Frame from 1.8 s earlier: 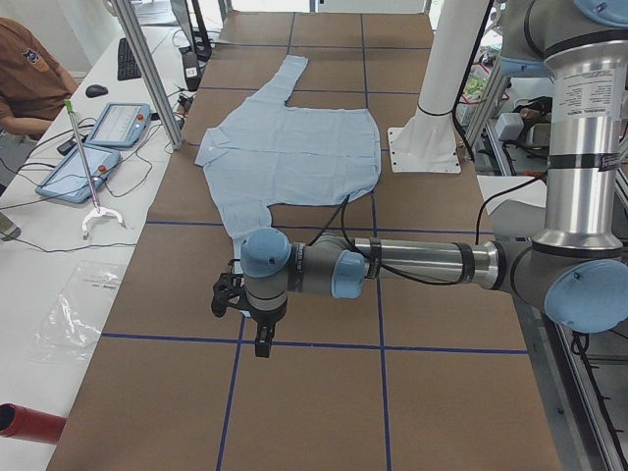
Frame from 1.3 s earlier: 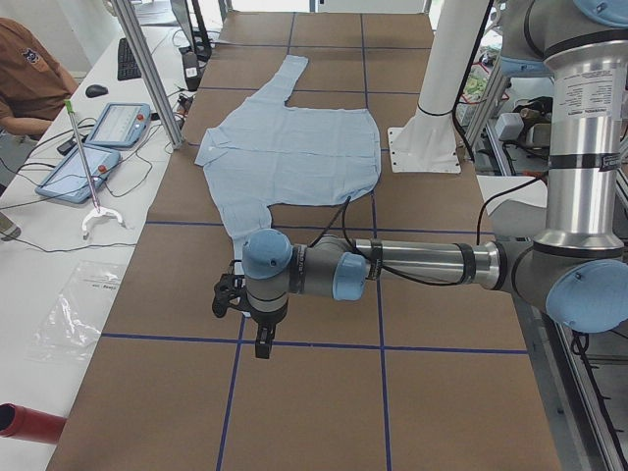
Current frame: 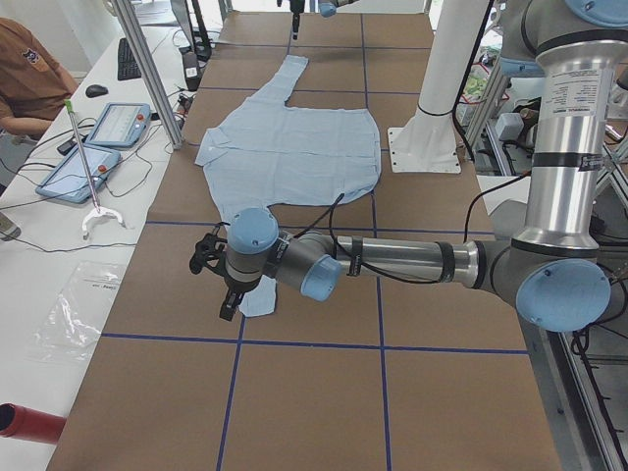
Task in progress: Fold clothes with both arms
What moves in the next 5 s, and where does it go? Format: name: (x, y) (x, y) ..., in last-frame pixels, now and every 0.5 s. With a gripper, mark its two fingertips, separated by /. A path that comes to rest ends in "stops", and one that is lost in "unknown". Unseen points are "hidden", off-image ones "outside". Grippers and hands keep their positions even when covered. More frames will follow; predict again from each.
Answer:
robot's right gripper: (297, 38)/(297, 31) (298, 59)/(297, 51) (301, 62)/(300, 55) (302, 61)/(302, 55) (301, 60)/(301, 58) (301, 59)/(301, 59) (294, 52)/(294, 52) (272, 46)/(272, 46) (261, 61)/(261, 61) (266, 87)/(266, 87) (265, 131)/(265, 131)

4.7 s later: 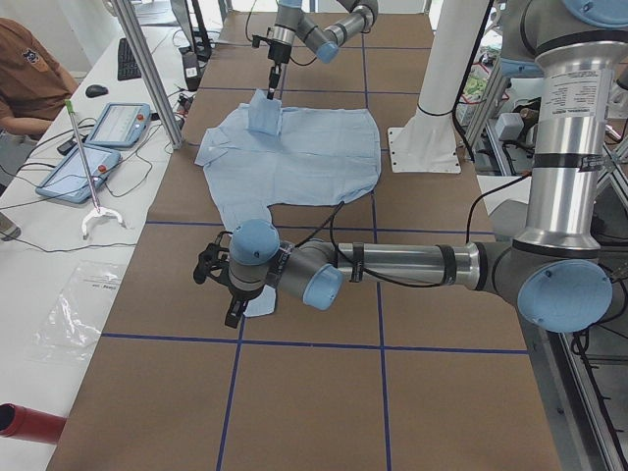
robot's left gripper: (235, 318)/(249, 286) (236, 322)/(250, 289) (234, 324)/(248, 291) (234, 316)/(245, 283) (245, 309)/(250, 280) (249, 313)/(251, 287) (244, 319)/(245, 297) (245, 319)/(247, 300) stops
robot's right gripper: (269, 99)/(269, 99) (261, 144)/(261, 144) (261, 161)/(260, 156) (265, 160)/(263, 149) (268, 134)/(268, 121) (271, 101)/(271, 89) (273, 96)/(272, 84) stops

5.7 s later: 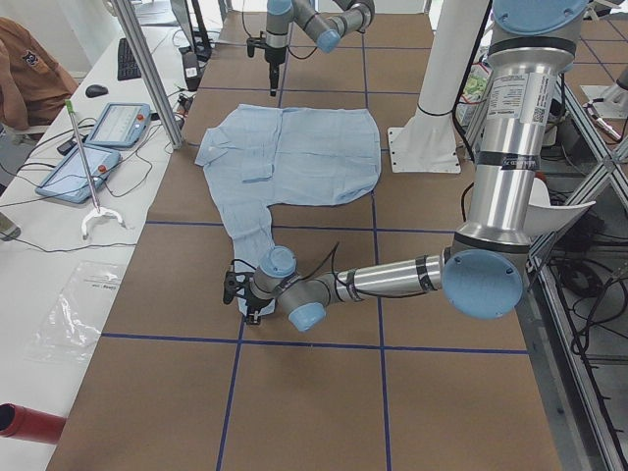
light blue shirt: (285, 170) (285, 169) (285, 169) (285, 169) (285, 166) (287, 162) (288, 158) stops
robot's left gripper: (248, 320)/(249, 305) (248, 319)/(249, 306) (248, 312)/(248, 309) (248, 298)/(248, 298) (243, 262)/(243, 262) (238, 180)/(238, 180) (258, 130)/(258, 129) (259, 107)/(259, 106) (244, 105)/(244, 104) (236, 95)/(236, 95) (236, 92)/(236, 91)
robot's right gripper: (274, 96)/(273, 84) (274, 96)/(273, 84) (274, 95)/(273, 83) (274, 90)/(273, 78) (275, 77)/(274, 65) (278, 60)/(276, 49) (281, 47)/(278, 35) stops

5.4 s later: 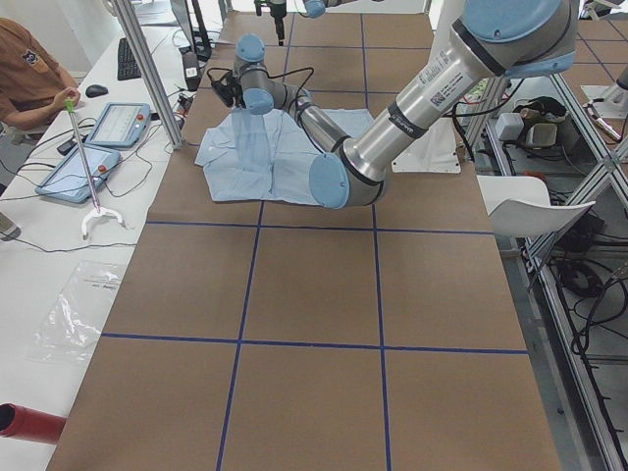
robot's left gripper: (239, 105)/(239, 105) (260, 109)/(260, 109) (269, 113)/(269, 113) (268, 112)/(268, 112) (273, 109)/(267, 95) (283, 126)/(275, 105) (303, 138)/(298, 116) (319, 147)/(315, 124) (321, 151)/(317, 129) stops
robot's right gripper: (282, 46)/(280, 34) (281, 46)/(279, 35) (281, 46)/(279, 35) (281, 46)/(279, 35) (281, 47)/(278, 36) (289, 52)/(288, 42) (315, 67)/(314, 58) (337, 87)/(337, 78) (355, 102)/(354, 92) (362, 112)/(360, 102) (364, 114)/(363, 108)

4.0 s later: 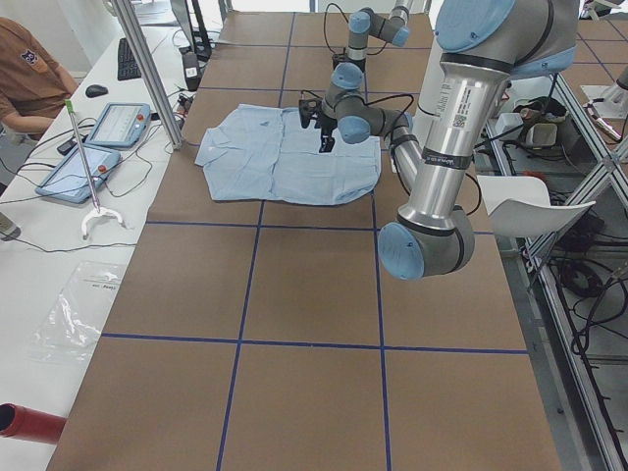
robot's left gripper: (321, 152)/(317, 129) (321, 151)/(318, 129) (321, 151)/(318, 129) (321, 151)/(318, 128) (321, 151)/(317, 129) (323, 157)/(319, 135) (353, 181)/(346, 161) (365, 193)/(358, 176) (364, 195)/(357, 180) (362, 198)/(356, 185) (361, 196)/(357, 188)
robot's right gripper: (354, 102)/(353, 92) (362, 111)/(360, 102) (364, 113)/(362, 107) (365, 114)/(364, 109) (365, 113)/(365, 111) (365, 109)/(365, 109) (363, 105)/(363, 105) (359, 103)/(359, 103) stops

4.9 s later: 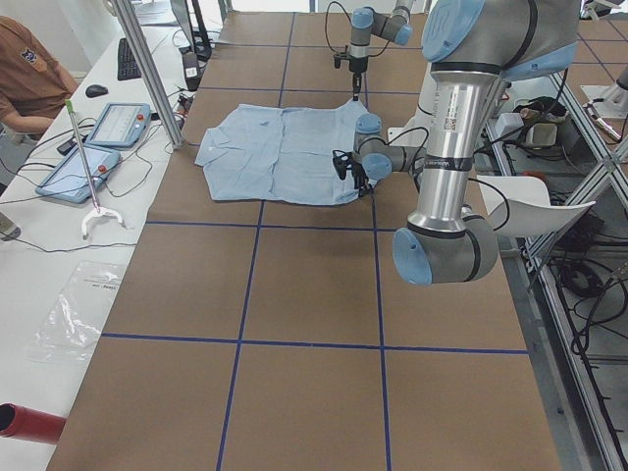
light blue shirt: (286, 154) (284, 154) (283, 153) (282, 153) (281, 152) (280, 152) (280, 151) (277, 150) (275, 150) stops
robot's left gripper: (361, 197)/(357, 188) (359, 191)/(358, 189) (356, 185)/(356, 184) (350, 185)/(350, 185) (348, 180)/(348, 180) (352, 173)/(352, 173) (353, 172)/(353, 172) (349, 168)/(349, 168) (345, 165)/(345, 165) (341, 161)/(341, 161) (325, 153)/(325, 153)
robot's right gripper: (356, 101)/(356, 101) (355, 100)/(355, 100) (353, 99)/(353, 99) (347, 91)/(347, 91) (346, 90)/(346, 90) (345, 89)/(345, 89) (341, 83)/(341, 83) (337, 79)/(337, 79) (333, 77)/(333, 77) (326, 75)/(326, 75) (317, 76)/(317, 76)

